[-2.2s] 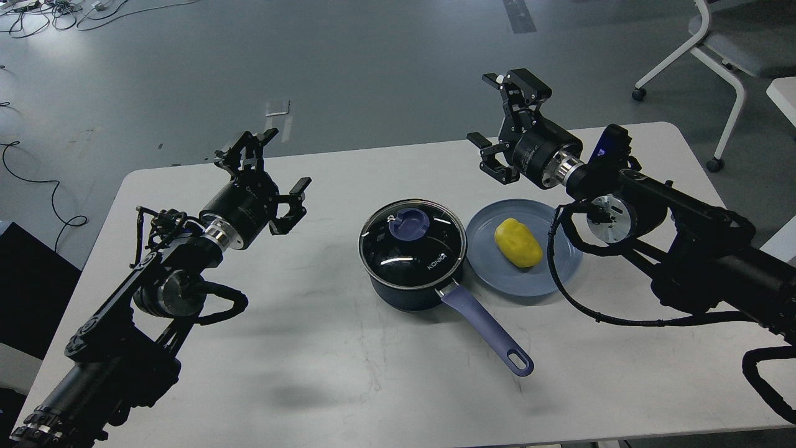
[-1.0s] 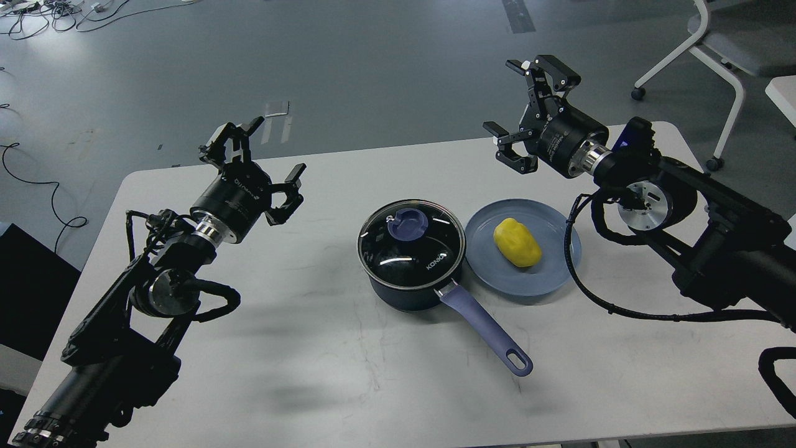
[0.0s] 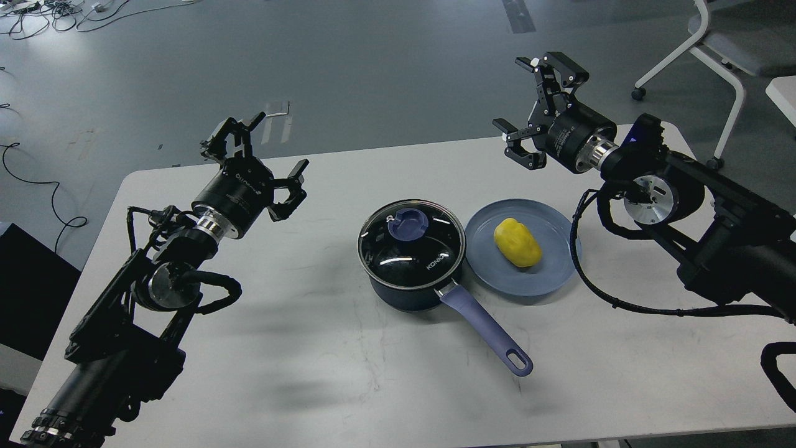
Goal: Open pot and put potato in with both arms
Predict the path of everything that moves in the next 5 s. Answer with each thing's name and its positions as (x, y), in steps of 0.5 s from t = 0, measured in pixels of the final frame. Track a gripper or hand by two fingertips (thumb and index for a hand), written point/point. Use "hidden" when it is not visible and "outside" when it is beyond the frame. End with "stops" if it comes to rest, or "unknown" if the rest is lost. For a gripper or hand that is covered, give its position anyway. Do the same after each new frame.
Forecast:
left robot hand: (306, 162)/(264, 115) (284, 133)/(242, 82) (257, 82)/(235, 40) (323, 80)/(311, 51) (453, 165)/(406, 126) (439, 202)/(397, 167) (442, 212)/(400, 178) (437, 226)/(399, 186) (433, 238)/(398, 194) (429, 247)/(394, 202) (428, 248)/(394, 205)
right robot hand: (494, 121)/(517, 60) (496, 119)/(520, 58) (505, 119)/(531, 59) (519, 121)/(547, 62) (529, 122)/(558, 63) (534, 122)/(563, 64) (541, 124)/(570, 66) stops
robot's left gripper: (261, 112)/(302, 154) (242, 91)/(286, 134) (217, 43)/(253, 96) (385, 76)/(352, 80) (458, 179)/(417, 141) (449, 207)/(410, 173) (449, 217)/(409, 186) (450, 225)/(410, 194) (447, 232)/(407, 202) (445, 239)/(405, 210) (444, 240)/(405, 212)
robot's right gripper: (516, 58)/(493, 115) (517, 53)/(493, 110) (529, 61)/(503, 116) (548, 62)/(520, 116) (557, 63)/(529, 117) (560, 64)/(532, 118) (569, 65)/(540, 118) stops

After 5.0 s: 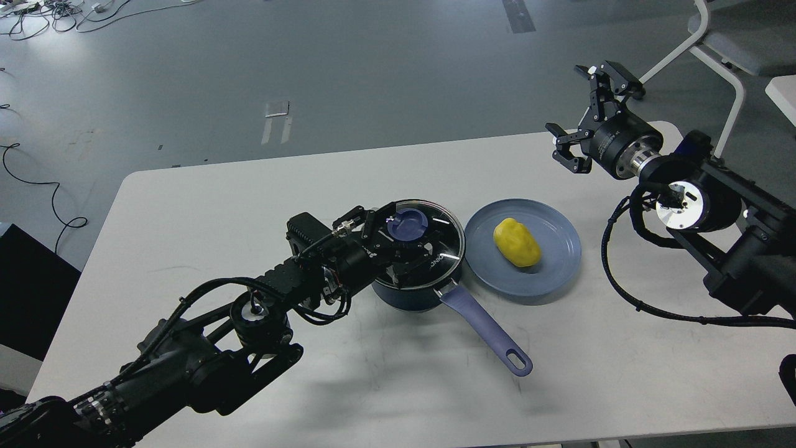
glass lid with blue knob: (412, 243) (412, 242) (411, 240) (380, 222) (337, 199) (285, 220) (275, 259) (269, 277) (264, 283) stops
left robot hand: (428, 248)/(394, 205) (426, 244)/(393, 209) (422, 240)/(389, 212) (392, 221)/(356, 197) (351, 196)/(311, 177) (296, 211)/(255, 199) (285, 249)/(243, 242) (280, 267)/(240, 259) (272, 250)/(249, 236) (246, 159)/(253, 134) (243, 139)/(237, 98)
right robot hand: (547, 126)/(576, 67) (548, 126)/(577, 69) (550, 128)/(578, 72) (549, 128)/(578, 72) (549, 128)/(577, 72) (546, 132)/(574, 75) (546, 133)/(574, 76) (548, 133)/(575, 76) (547, 132)/(574, 75) (539, 134)/(561, 79) (524, 185)/(549, 145)
robot's left gripper: (444, 240)/(405, 212) (440, 234)/(411, 215) (433, 228)/(416, 217) (450, 230)/(434, 217) (380, 193)/(364, 180) (287, 217)/(271, 208) (296, 247)/(279, 240) (286, 271)/(266, 264) (287, 268)/(248, 258) (255, 123)/(232, 140) (210, 54)/(230, 106)
robot's right gripper: (575, 67)/(546, 120) (575, 67)/(547, 120) (578, 70)/(550, 122) (577, 72)/(549, 124) (577, 71)/(549, 123) (570, 76)/(544, 128) (573, 76)/(547, 128) (573, 76)/(547, 128) (574, 77)/(547, 129) (559, 69)/(540, 123) (497, 194)/(528, 185)

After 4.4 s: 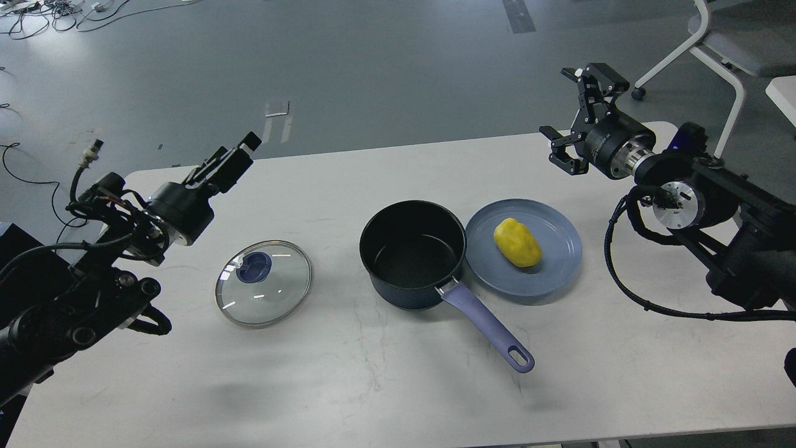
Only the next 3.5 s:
yellow potato: (517, 243) (517, 243) (517, 243) (500, 236) (458, 224) (416, 220) (421, 255) (429, 261)
left robot hand: (246, 162)/(255, 138) (243, 141)/(238, 102) (240, 120)/(222, 66) (240, 121)/(217, 64) (237, 124)/(214, 67) (234, 127)/(210, 71) (251, 128)/(219, 74) (271, 148)/(232, 97)
right robot hand: (541, 128)/(562, 71) (526, 179)/(550, 137) (510, 230)/(538, 204) (485, 244)/(511, 225) (444, 230)/(469, 210) (405, 217)/(430, 197) (438, 176)/(458, 134) (463, 139)/(475, 77)
robot's left gripper: (262, 143)/(236, 155) (209, 53)/(227, 105) (212, 46)/(238, 100) (211, 65)/(235, 116) (210, 65)/(234, 116) (208, 68)/(232, 119) (220, 58)/(248, 109) (229, 93)/(268, 139)
robot's right gripper: (563, 70)/(541, 123) (497, 175)/(527, 173) (505, 238)/(530, 223) (498, 247)/(512, 238) (469, 198)/(479, 191) (401, 227)/(431, 207) (421, 103)/(442, 127) (474, 77)/(462, 135)

